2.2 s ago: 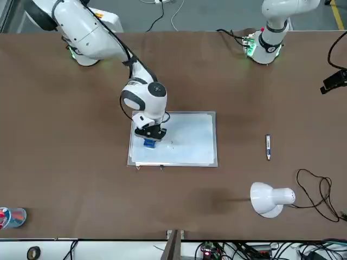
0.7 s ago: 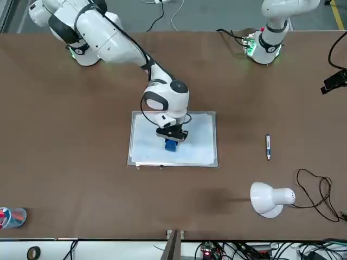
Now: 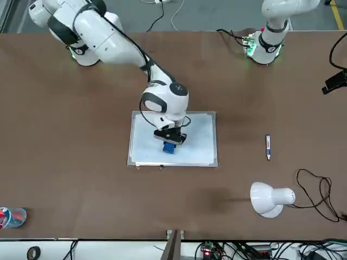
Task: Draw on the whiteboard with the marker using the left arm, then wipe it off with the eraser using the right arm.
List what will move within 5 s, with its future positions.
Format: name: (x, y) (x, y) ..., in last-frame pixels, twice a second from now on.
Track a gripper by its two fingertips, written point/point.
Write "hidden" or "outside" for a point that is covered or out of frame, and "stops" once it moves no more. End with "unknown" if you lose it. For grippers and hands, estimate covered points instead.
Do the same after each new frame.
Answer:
blue eraser: (170, 145) (148, 148) (116, 146) (84, 146) (69, 145) (58, 140) (56, 135) (54, 132) stops
left gripper: (164, 143)/(176, 145) (142, 148)/(155, 149) (110, 146)/(123, 147) (77, 148)/(91, 148) (62, 147)/(76, 148) (52, 141)/(65, 141) (49, 134)/(63, 135) (47, 132)/(61, 133) stops

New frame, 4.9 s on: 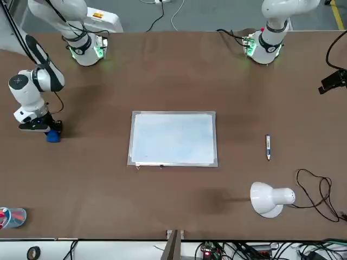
left gripper: (46, 132)/(61, 132) (44, 133)/(62, 133) (42, 133)/(62, 133) (35, 135)/(56, 135) (34, 143)/(56, 143) (31, 149)/(56, 149) (23, 143)/(51, 146) (9, 136)/(40, 140) outside outside outside

